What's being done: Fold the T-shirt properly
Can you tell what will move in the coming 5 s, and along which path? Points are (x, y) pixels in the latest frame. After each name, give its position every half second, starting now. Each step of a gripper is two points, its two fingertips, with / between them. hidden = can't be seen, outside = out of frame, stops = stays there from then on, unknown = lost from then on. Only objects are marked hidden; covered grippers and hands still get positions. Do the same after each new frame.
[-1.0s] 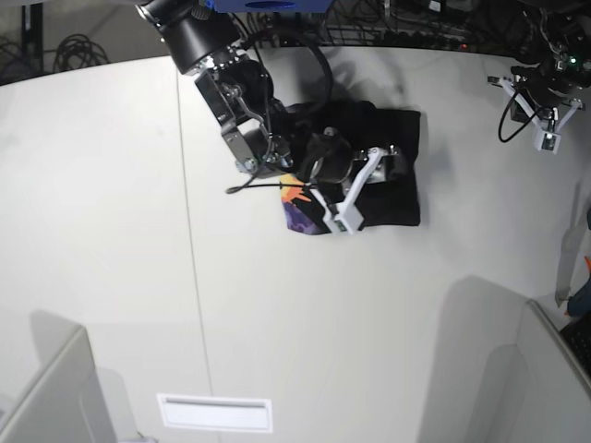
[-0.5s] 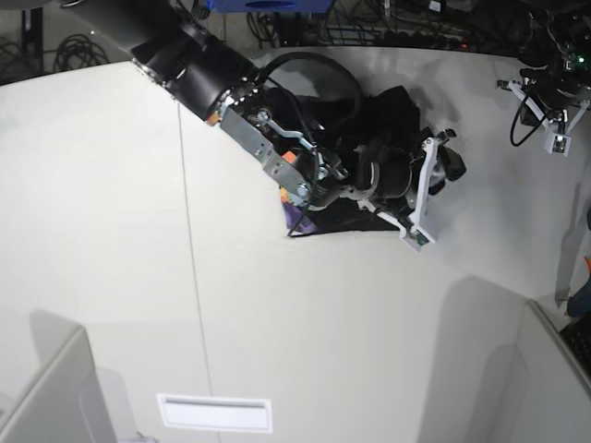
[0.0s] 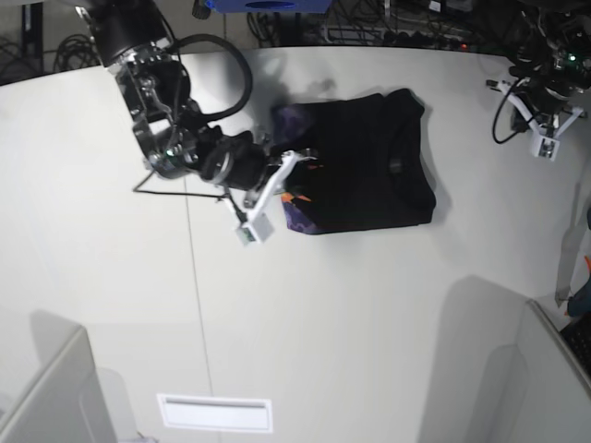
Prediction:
black T-shirt with sun print: (355, 163) (355, 163) (356, 165) (351, 164) (319, 156) (302, 156) (304, 161) (308, 171) stops
robot's left gripper: (510, 127)/(510, 127) (455, 185)/(407, 173) (403, 186)/(374, 181) (373, 197)/(367, 191) (291, 197)/(291, 188) (285, 197)/(286, 188) (290, 196)/(291, 188) (286, 253)/(283, 212) (343, 219)/(343, 219) (423, 130)/(422, 130) (433, 30)/(433, 30)
robot's right gripper: (311, 196)/(311, 197) (244, 191)/(244, 191) (243, 185)/(243, 185) (234, 183)/(233, 183) (153, 171)/(153, 171) (155, 165)/(155, 165) (155, 167)/(155, 167) (167, 163)/(167, 163) (202, 155)/(202, 155) (134, 119)/(134, 119) (138, 39)/(138, 39)

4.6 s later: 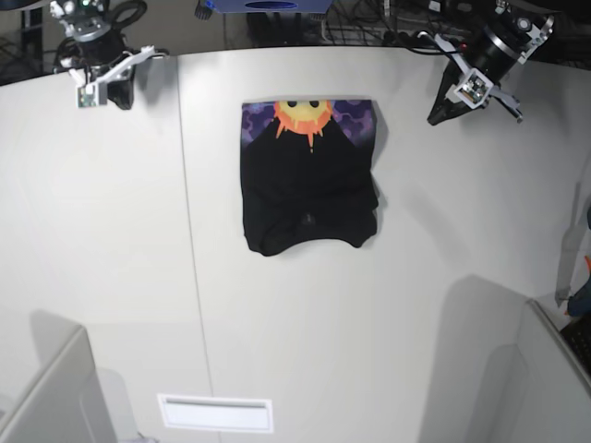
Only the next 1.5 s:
robot's left gripper: (430, 121)/(430, 120) (435, 8)/(435, 8) outside outside
robot's right gripper: (126, 113)/(126, 114) (151, 10)/(151, 10) outside outside

